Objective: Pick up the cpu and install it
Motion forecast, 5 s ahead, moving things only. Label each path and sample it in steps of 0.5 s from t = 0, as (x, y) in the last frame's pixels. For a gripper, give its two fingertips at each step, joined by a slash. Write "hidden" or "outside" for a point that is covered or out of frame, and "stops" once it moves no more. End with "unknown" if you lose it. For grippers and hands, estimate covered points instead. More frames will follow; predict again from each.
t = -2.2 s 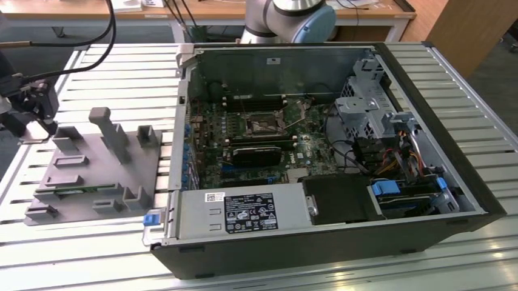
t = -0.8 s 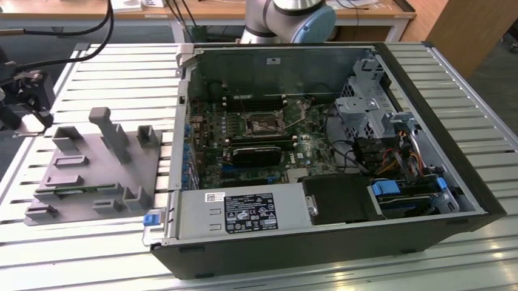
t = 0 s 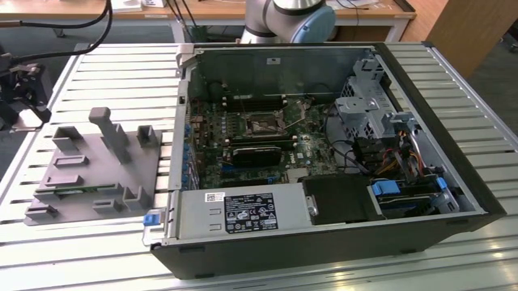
silver square CPU: (27, 120) (26, 117) (25, 115) (23, 112) (22, 109) (20, 106) (19, 103) (17, 100) (16, 97) (14, 95) (13, 92)
gripper: (48, 127)/(19, 129) (46, 124)/(17, 126) (45, 122)/(16, 123) (44, 119)/(15, 121) (43, 116)/(14, 118) (42, 114)/(12, 115) (41, 111)/(11, 113) (40, 108)/(10, 110) (39, 105)/(8, 107) (37, 103)/(7, 104) (36, 99)/(6, 101)

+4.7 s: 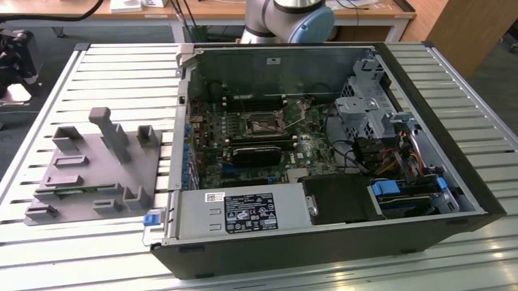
silver square CPU: (14, 94) (12, 90) (10, 86) (8, 82) (7, 79) (6, 76) (9, 74) (17, 74) (25, 74) (33, 74) (37, 74)
gripper: (37, 101)/(6, 103) (35, 98)/(5, 99) (33, 94)/(1, 95) (30, 90)/outside (27, 85)/outside (25, 83)/outside (30, 82)/outside (39, 82)/(7, 83) (49, 82)/(18, 83) (55, 82)/(24, 83) (60, 81)/(29, 83)

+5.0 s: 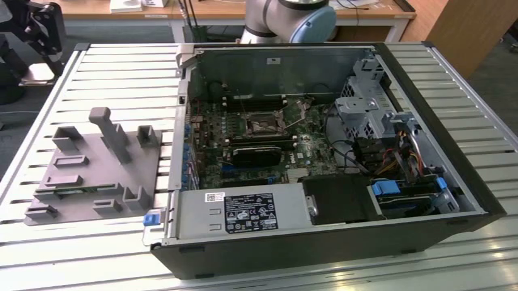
silver square CPU: (37, 74) (42, 74) (46, 74) (51, 74) (55, 73) (59, 73) (63, 73) (68, 73) (73, 73) (78, 73) (83, 72)
gripper: (60, 81)/(29, 83) (64, 81)/(33, 82) (68, 81)/(37, 82) (72, 81)/(41, 82) (76, 81)/(45, 82) (80, 81)/(50, 82) (85, 81)/(54, 82) (89, 80)/(59, 82) (93, 80)/(63, 81) (98, 80)/(68, 81) (103, 80)/(73, 81)

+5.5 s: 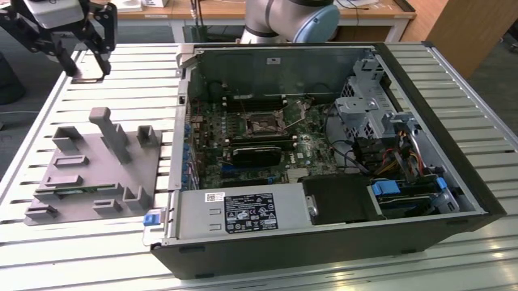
silver square CPU: (87, 72) (92, 72) (96, 71) (100, 71) (104, 71) (108, 71) (113, 71) (117, 71) (121, 70) (125, 70) (129, 70)
gripper: (107, 80)/(77, 81) (111, 80)/(82, 81) (116, 79)/(86, 80) (119, 79)/(90, 80) (124, 79)/(94, 80) (128, 79)/(98, 80) (131, 78)/(102, 79) (136, 78)/(106, 79) (140, 78)/(111, 79) (144, 77)/(115, 78) (148, 77)/(119, 78)

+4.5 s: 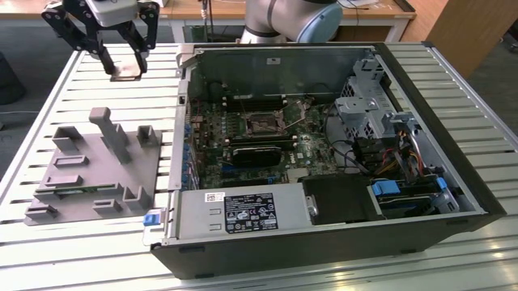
silver square CPU: (125, 70) (129, 70) (134, 70) (138, 69) (142, 69) (145, 69) (148, 68) (151, 68) (155, 68) (158, 68) (161, 67)
gripper: (144, 77)/(115, 78) (148, 77)/(119, 78) (152, 77)/(123, 78) (156, 76)/(127, 78) (159, 76)/(131, 77) (162, 76)/(134, 77) (165, 76)/(137, 77) (168, 76)/(140, 77) (171, 75)/(143, 76) (174, 75)/(146, 76) (177, 75)/(149, 76)

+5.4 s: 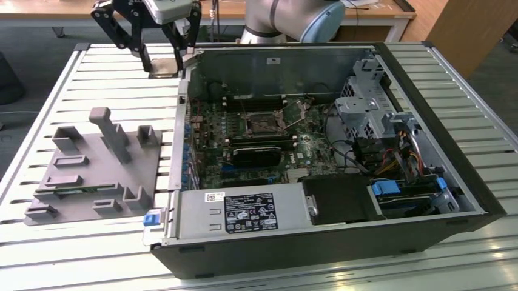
silver square CPU: (163, 67) (166, 67) (169, 67) (172, 66) (175, 66) (179, 66) (182, 66) (185, 66) (188, 66) (192, 66) (195, 65)
gripper: (180, 75)/(152, 76) (183, 75)/(155, 76) (186, 74)/(158, 75) (189, 74)/(161, 75) (192, 74)/(164, 75) (195, 74)/(168, 75) (198, 74)/(171, 75) (201, 73)/(174, 74) (204, 73)/(177, 74) (208, 73)/(181, 74) (212, 73)/(185, 74)

